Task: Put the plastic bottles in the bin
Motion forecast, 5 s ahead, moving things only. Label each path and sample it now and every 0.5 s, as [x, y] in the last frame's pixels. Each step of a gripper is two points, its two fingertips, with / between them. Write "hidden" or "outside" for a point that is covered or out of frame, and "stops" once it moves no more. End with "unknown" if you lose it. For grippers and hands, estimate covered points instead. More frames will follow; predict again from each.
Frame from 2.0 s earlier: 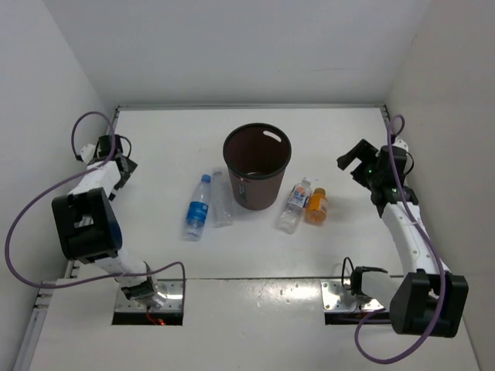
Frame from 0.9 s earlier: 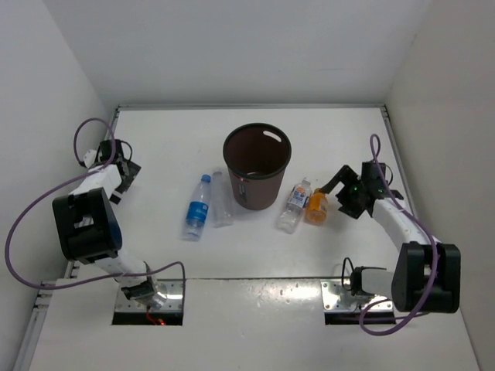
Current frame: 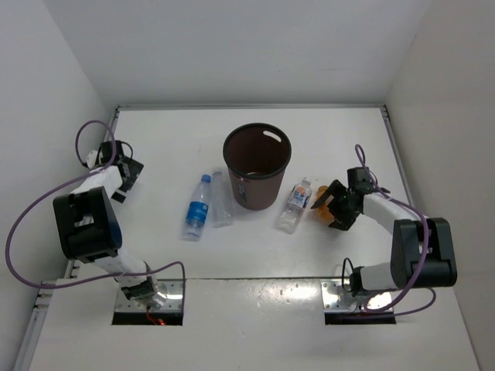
small orange bottle: [324, 205] [323, 204] [325, 205] [336, 144] [301, 100] [251, 141] [253, 171] [256, 175] stops
robot's left gripper: [124, 196]/[137, 174] [126, 195]/[138, 173] [127, 195]/[139, 173] [129, 192]/[142, 171] [131, 193]/[144, 172] [132, 194]/[145, 172] [133, 193]/[146, 172] stops
robot's right gripper: [313, 208]/[329, 225] [313, 199]/[332, 216] [312, 206]/[325, 216] [324, 143]/[338, 154] [281, 97]/[295, 102] [241, 149]/[258, 147] [239, 119]/[267, 115] [314, 113]/[339, 130] [307, 178]/[322, 201] [291, 200]/[308, 221] [292, 209]/[304, 224]

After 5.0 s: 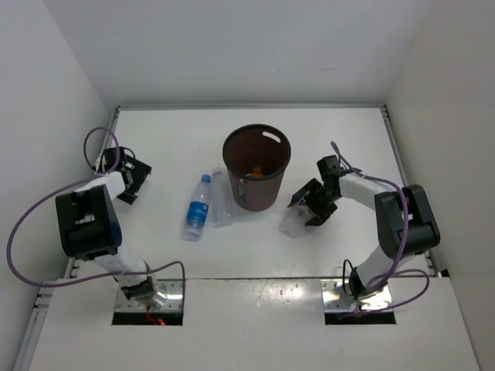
clear bottle with white, blue and orange label: [300, 212] [312, 197] [297, 138] [273, 134] [255, 161] [257, 165] stops
blue-label bottle with blue cap: [198, 209] [198, 209] [198, 209] [198, 209] [198, 209] [198, 209] [198, 209] [198, 209] [198, 209] [199, 207] [185, 159]
robot's left gripper: [136, 195]/[148, 174] [136, 195]/[148, 174] [137, 195]/[149, 174] [138, 195]/[150, 173] [137, 189]/[151, 169] [155, 153]/[179, 145] [179, 177]/[203, 179] [190, 188]/[212, 194] [192, 193]/[212, 198] [195, 203]/[210, 207] [181, 164]/[195, 166]
robot's right gripper: [290, 208]/[304, 225] [305, 193]/[317, 206] [315, 119]/[328, 132] [240, 134]/[259, 137] [238, 118]/[270, 121] [248, 125]/[280, 128] [252, 127]/[283, 130] [254, 129]/[284, 133] [258, 129]/[288, 135] [263, 133]/[293, 139] [265, 134]/[295, 140]

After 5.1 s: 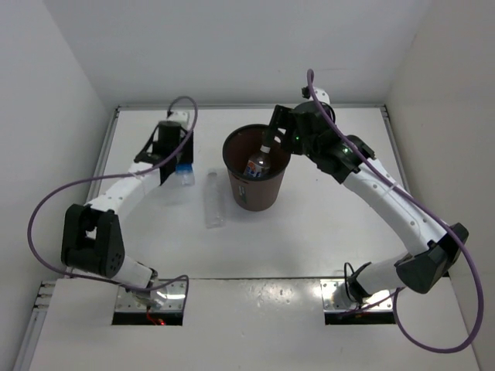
clear bottle with white, blue and orange label: [257, 166] [257, 166] [256, 166] [251, 166] [248, 165] stops
blue-label bottle with blue cap: [183, 152] [194, 78] [237, 128] [259, 157] stops
clear unlabelled bottle: [213, 200] [210, 200] [216, 200] [219, 199] [217, 200] [215, 200] [216, 199] [210, 187] [190, 137] [204, 86] [263, 114]
robot's left gripper: [176, 151]/[189, 152] [183, 77]/[197, 72] [252, 114]/[272, 116] [233, 103]/[264, 104] [161, 142]/[183, 127] [189, 189]/[211, 184] [205, 202]/[227, 201] [208, 200]/[220, 200] [183, 160]/[197, 158] [188, 92]/[202, 88] [251, 118]/[266, 123]
robot's right gripper: [266, 134]/[295, 140] [278, 127]/[306, 140] [294, 125]/[319, 143] [300, 133]/[324, 151] [303, 135]/[327, 154] [305, 139]/[328, 157] [305, 140]/[328, 159] [307, 143]/[329, 162] [308, 146]/[330, 166] stops

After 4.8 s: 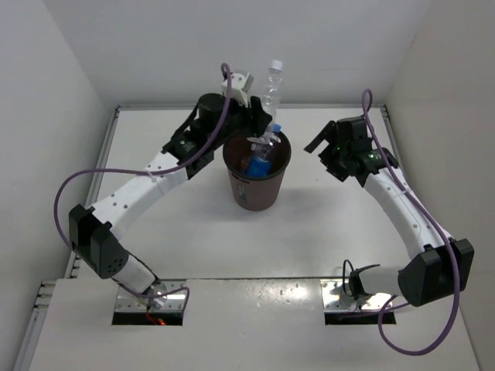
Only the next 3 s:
clear bottle with white, blue and orange label: [248, 165] [240, 164] stops
clear unlabelled bottle: [268, 102] [255, 135] [249, 149] stops
robot's left gripper: [254, 110]/[269, 115] [234, 139]/[260, 147] [211, 87]/[244, 86] [146, 168]/[171, 157] [144, 176]/[170, 167] stops
robot's right gripper: [307, 148]/[328, 168] [308, 150]/[328, 170] [310, 150]/[330, 170] [307, 151]/[329, 169] [300, 151]/[322, 168] [300, 152]/[321, 168] [301, 157]/[323, 173]

